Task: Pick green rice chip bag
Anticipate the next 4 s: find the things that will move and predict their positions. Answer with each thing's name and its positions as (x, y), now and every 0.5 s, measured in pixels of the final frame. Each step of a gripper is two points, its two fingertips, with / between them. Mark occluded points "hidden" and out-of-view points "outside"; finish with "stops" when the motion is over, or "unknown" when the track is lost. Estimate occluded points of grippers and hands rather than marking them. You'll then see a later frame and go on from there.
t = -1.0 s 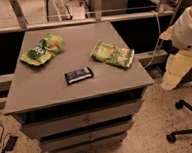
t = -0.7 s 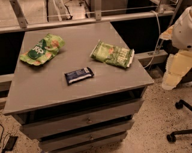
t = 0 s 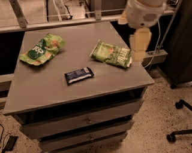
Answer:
robot gripper: (136, 64)/(119, 22) (117, 58)/(96, 16) (98, 51)/(73, 10) (92, 46)/(64, 9) (82, 42)/(51, 11) (69, 49)/(40, 21) (57, 56)/(28, 32) (52, 56)/(31, 38) (47, 56)/(34, 45)

